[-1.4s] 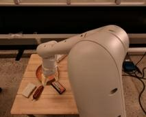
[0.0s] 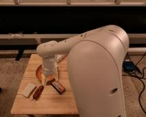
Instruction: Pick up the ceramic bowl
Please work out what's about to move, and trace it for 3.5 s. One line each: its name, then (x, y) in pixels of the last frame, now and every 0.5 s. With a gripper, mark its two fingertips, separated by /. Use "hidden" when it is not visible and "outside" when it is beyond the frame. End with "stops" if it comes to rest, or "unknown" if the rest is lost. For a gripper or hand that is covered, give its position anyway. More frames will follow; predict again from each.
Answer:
robot's right gripper: (44, 87)/(57, 80) (45, 86)/(57, 79) (49, 81)/(60, 75) (50, 77)/(61, 72) (52, 77)/(61, 73) (57, 76)/(59, 75) (58, 73)/(59, 73) (57, 70)/(58, 70)

